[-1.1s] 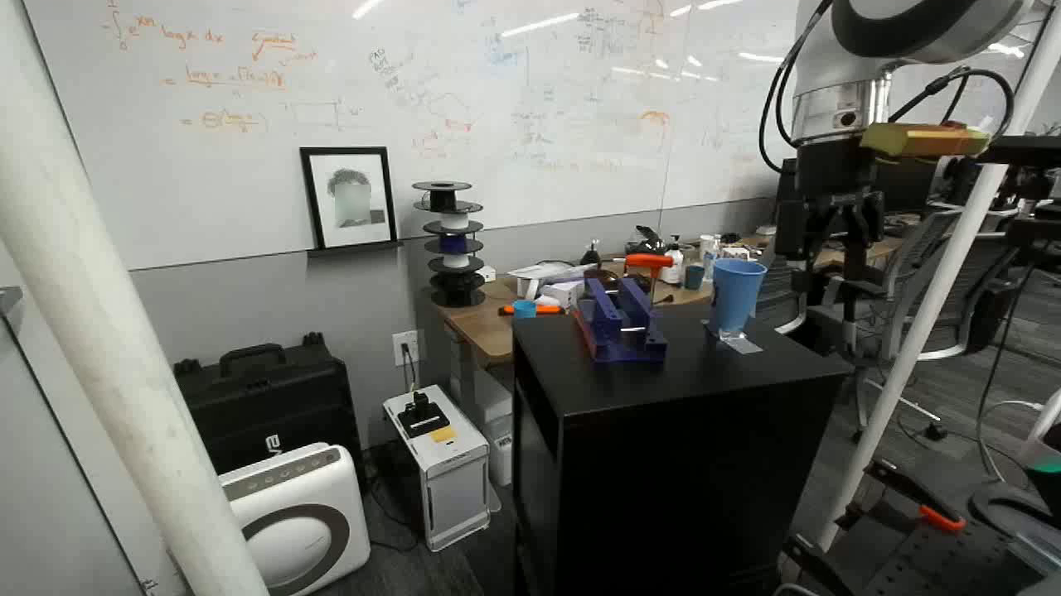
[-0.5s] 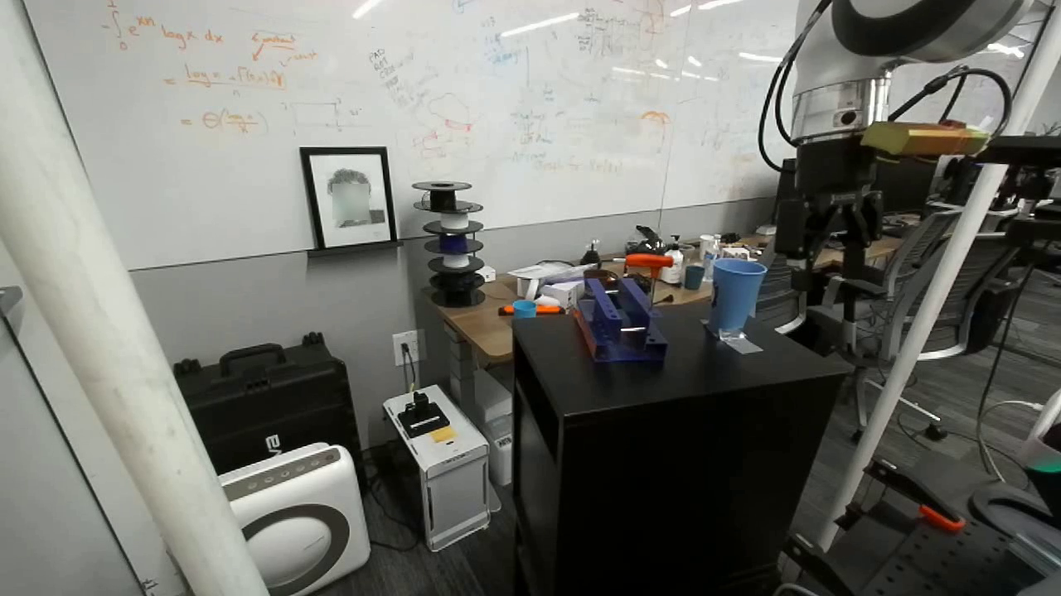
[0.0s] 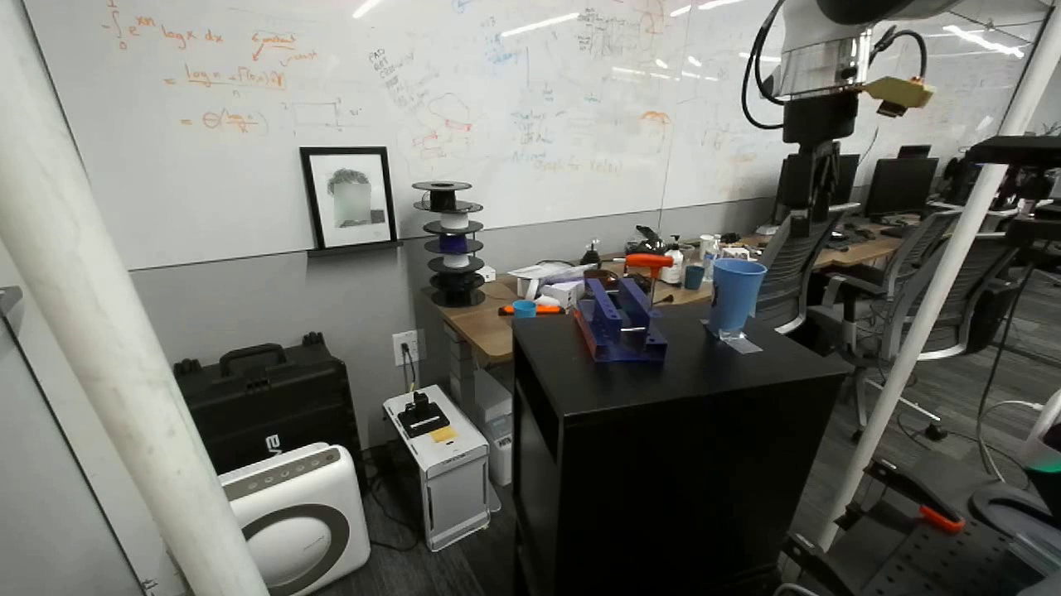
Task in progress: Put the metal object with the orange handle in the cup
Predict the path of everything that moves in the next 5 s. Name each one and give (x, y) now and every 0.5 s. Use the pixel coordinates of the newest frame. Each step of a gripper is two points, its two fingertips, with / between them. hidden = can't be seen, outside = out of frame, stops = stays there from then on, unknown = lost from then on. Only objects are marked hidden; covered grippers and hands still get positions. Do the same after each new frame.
metal T-handle hex key with orange handle: (652, 281) (652, 281) (652, 281) (652, 281) (651, 281) (648, 281) (645, 279) (644, 265) (648, 237) (680, 201) (732, 188)
gripper: (817, 224)/(800, 239) (746, 218)/(750, 232) (663, 245)/(680, 258) (647, 244)/(670, 259) (634, 250)/(657, 266) (639, 267)/(650, 275) (643, 271)/(649, 274) (642, 258)/(648, 262) (645, 223)/(650, 228) (671, 186)/(675, 191) (741, 170)/(744, 175)

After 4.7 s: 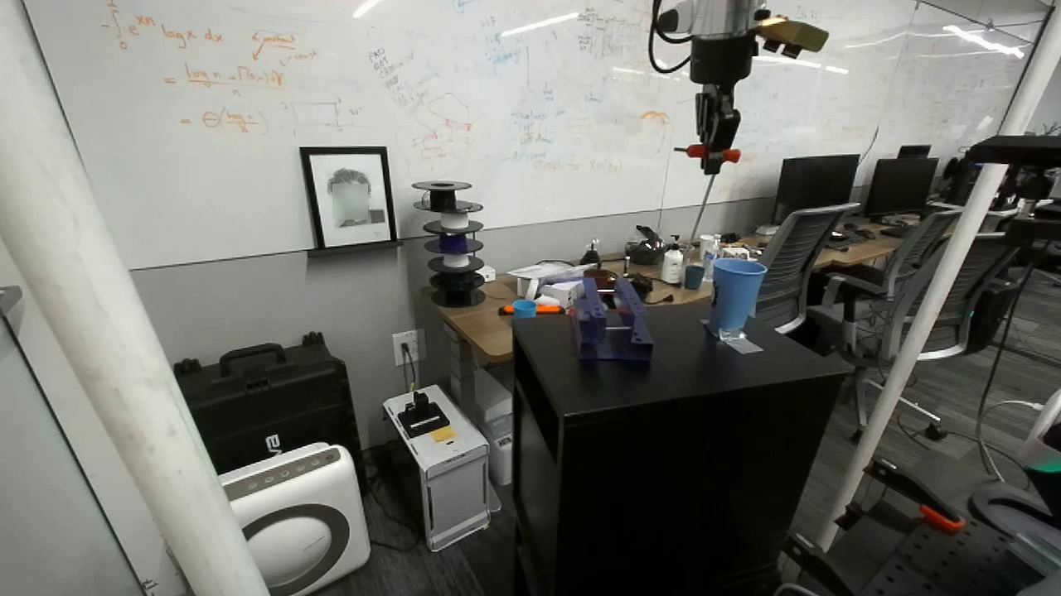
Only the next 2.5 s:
metal T-handle hex key with orange handle: (706, 182) (751, 195) (754, 233) (744, 262) (736, 284) (736, 285)
gripper: (707, 170)/(710, 175) (754, 180)/(756, 184) (754, 219)/(756, 223) (754, 231)/(757, 243) (754, 208)/(744, 215) (766, 194)/(746, 195)

